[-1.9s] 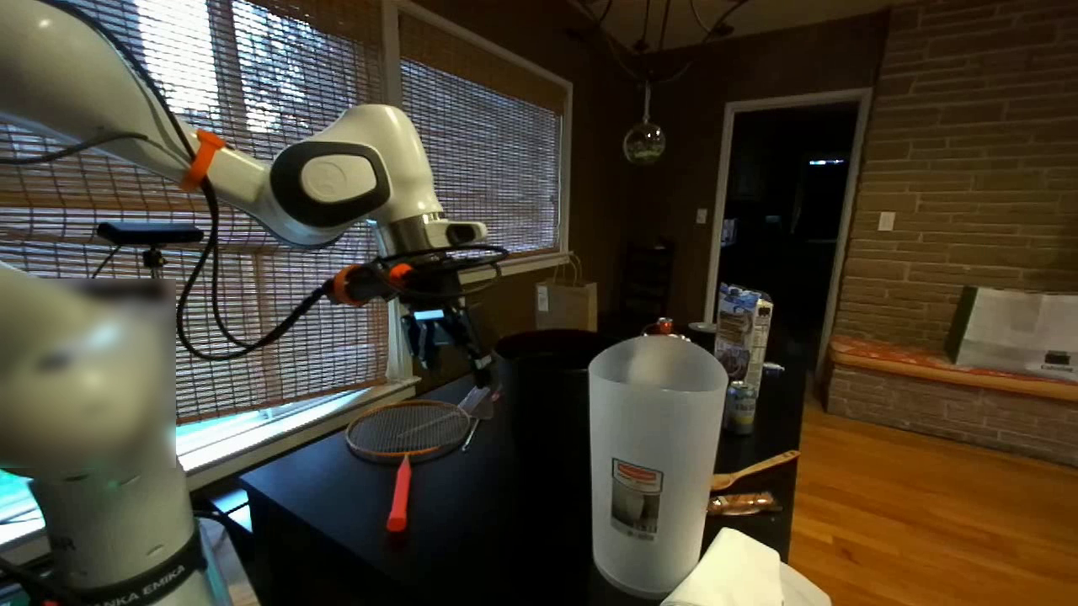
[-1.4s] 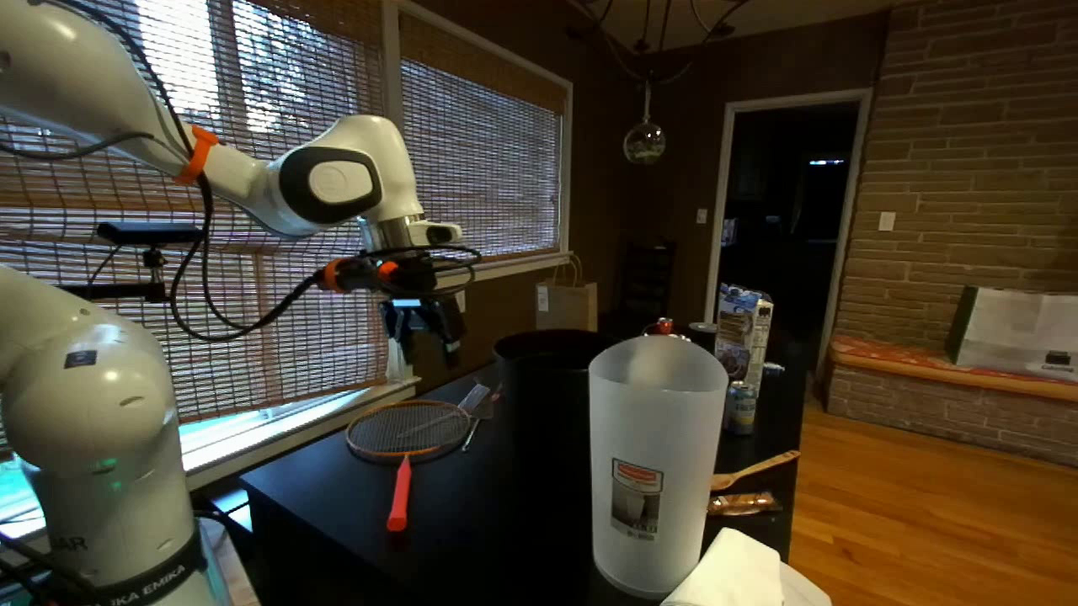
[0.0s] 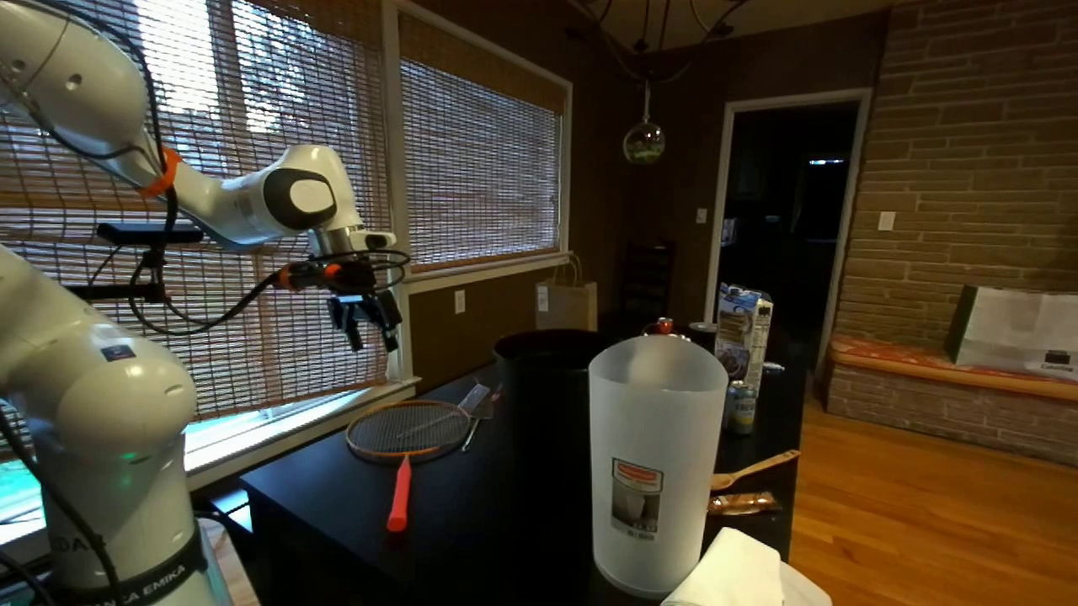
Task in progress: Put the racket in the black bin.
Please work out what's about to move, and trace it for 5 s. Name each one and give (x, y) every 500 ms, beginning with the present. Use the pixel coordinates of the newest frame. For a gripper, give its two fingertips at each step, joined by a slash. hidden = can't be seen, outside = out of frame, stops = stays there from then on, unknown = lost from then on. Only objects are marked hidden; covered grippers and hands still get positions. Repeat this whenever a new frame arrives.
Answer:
gripper: (394, 348)/(363, 349) (382, 348)/(349, 350) (369, 364)/(339, 364) (376, 367)/(346, 366) (376, 367)/(346, 366) (379, 368)/(347, 370) (387, 367)/(354, 376) (376, 381)/(345, 392) (378, 382)/(346, 393) (381, 383)/(350, 394) (393, 388)/(364, 397)

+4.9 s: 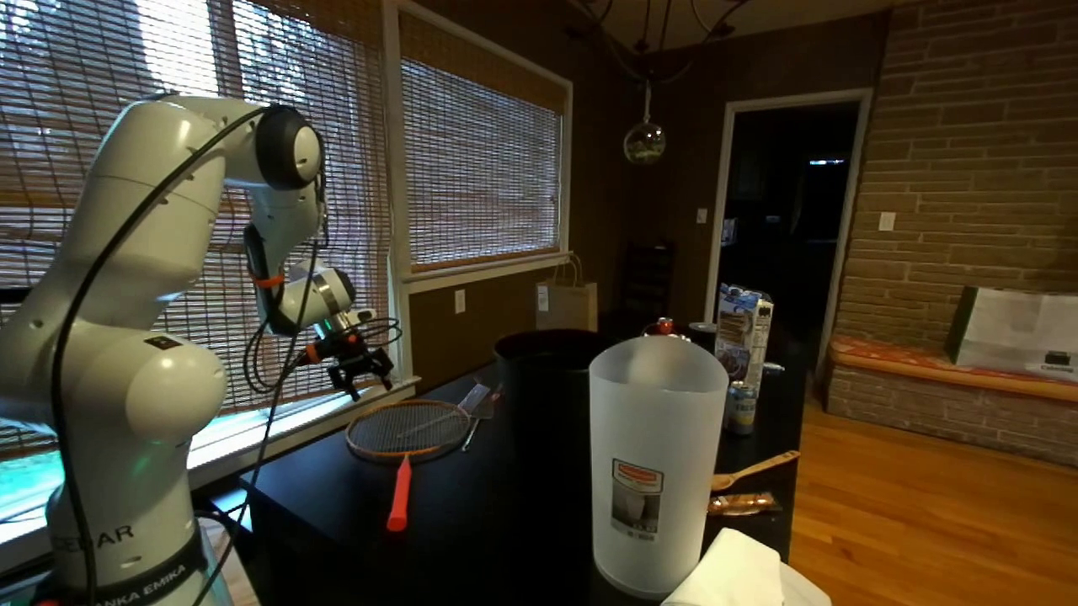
gripper: (390, 388)/(361, 398) (395, 380)/(367, 391) (392, 387)/(366, 399) (395, 389)/(370, 402) (391, 392)/(367, 406) (390, 390)/(367, 407) (387, 397)/(366, 415) (390, 399)/(374, 414) stops

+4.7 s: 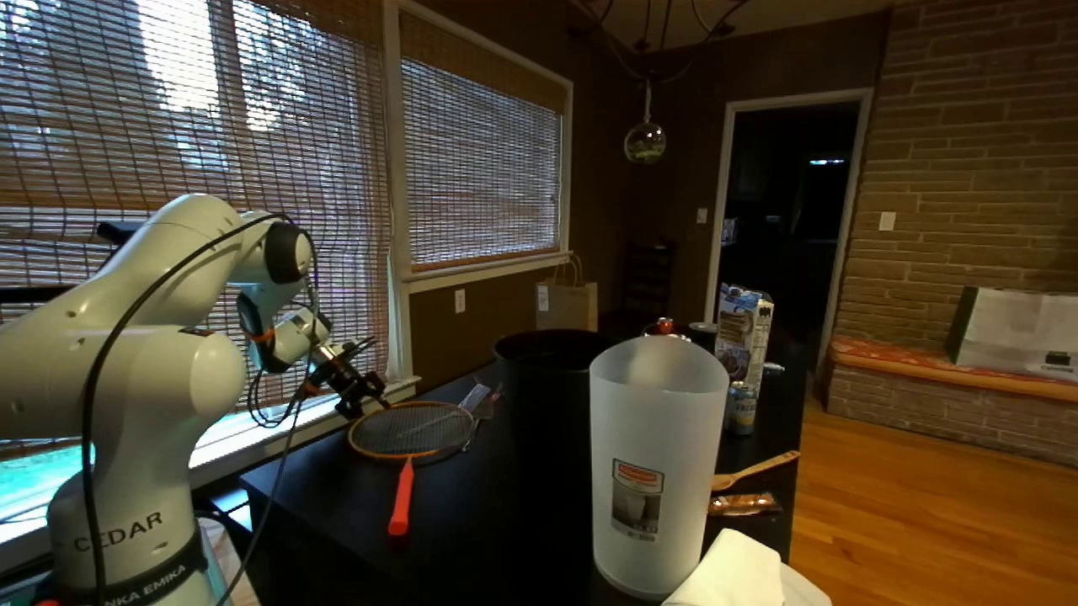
orange badminton racket: (411, 449) (411, 449) (413, 446) (419, 441) (428, 432) (432, 424) (435, 412) (435, 403) (438, 396) (442, 387) (446, 379)
gripper: (390, 406)/(374, 421) (389, 407)/(375, 420) (383, 410)/(379, 415) (389, 401)/(386, 404) (398, 386)/(395, 389) (409, 365)/(406, 368) (421, 343)/(419, 346) (428, 327)/(426, 330) (436, 314)/(434, 317) (444, 305)/(442, 308) (453, 291)/(451, 294)

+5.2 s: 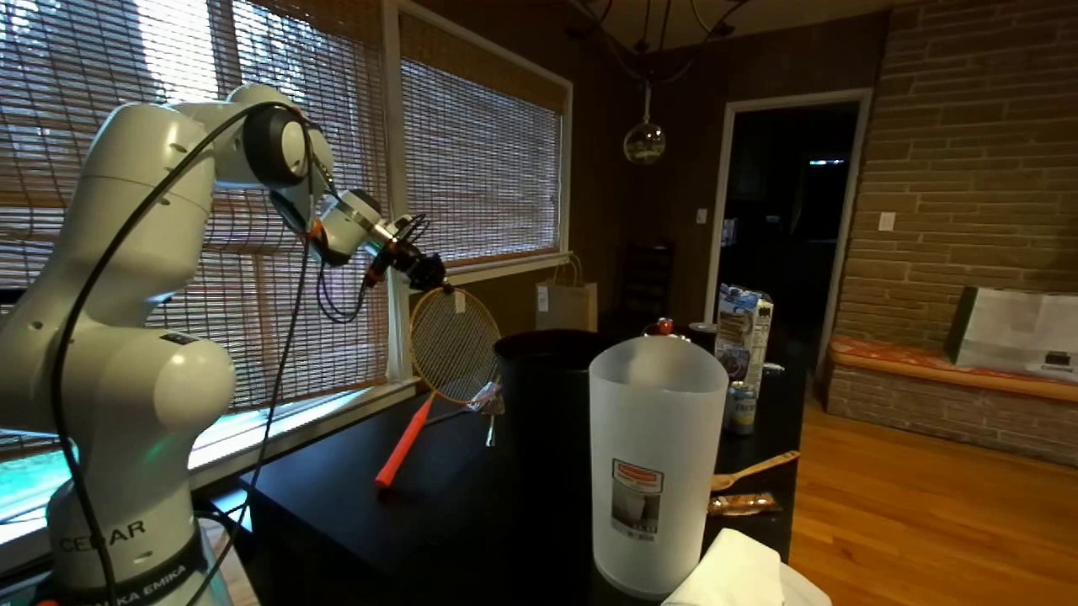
orange badminton racket: (446, 375) (450, 359) (456, 344) (458, 343) (461, 340) (466, 332) (474, 317) (485, 292) (496, 267) (503, 248) (507, 234)
gripper: (454, 288)/(451, 291) (452, 271)/(450, 274) (455, 256)/(453, 259) (460, 257)/(458, 260) (459, 258)/(457, 261) (462, 243)/(460, 246) (467, 242)/(464, 245) (471, 218)/(469, 221) (481, 185)/(479, 189) (489, 162)/(487, 166) (492, 151)/(490, 155)

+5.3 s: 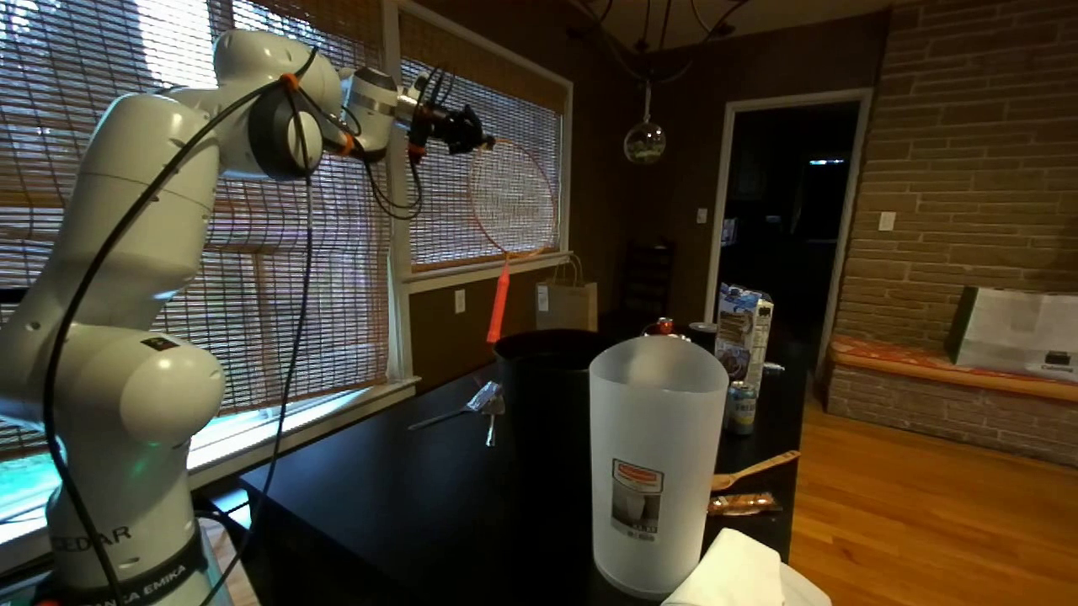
orange badminton racket: (509, 226) (519, 207) (528, 189) (543, 181) (555, 185) (559, 190) (560, 197) (560, 211) (560, 228) (554, 244) (554, 250)
gripper: (495, 139)/(493, 143) (501, 115)/(499, 120) (510, 94)/(508, 99) (528, 84)/(526, 89) (541, 90)/(539, 95) (541, 97)/(540, 102) (543, 96)/(542, 102) (541, 120)/(540, 125) (540, 133)/(539, 139) (535, 150)/(534, 155) (536, 153)/(535, 158)

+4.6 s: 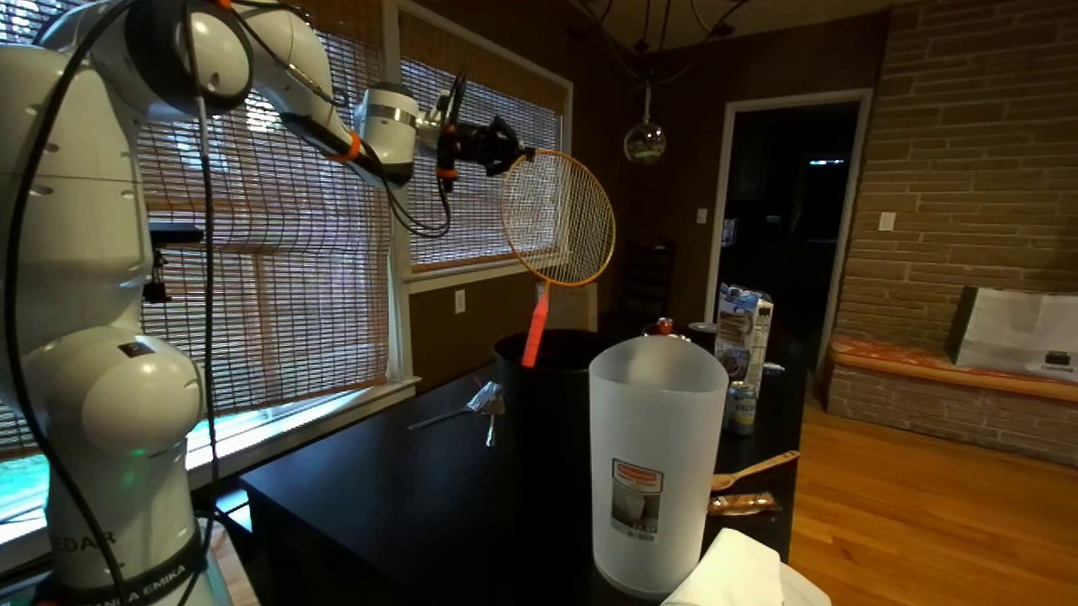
orange badminton racket: (552, 247) (554, 251) (556, 263) (553, 280) (557, 296) (565, 307) (569, 313) (561, 312) (550, 312) (542, 316) (539, 332)
gripper: (535, 150)/(534, 155) (537, 154)/(536, 159) (539, 165)/(537, 170) (536, 184)/(534, 189) (537, 199)/(535, 204) (536, 214)/(534, 218) (535, 219)/(533, 224) (524, 216)/(523, 221) (507, 217)/(506, 222) (495, 220)/(494, 226) (491, 214)/(491, 238)

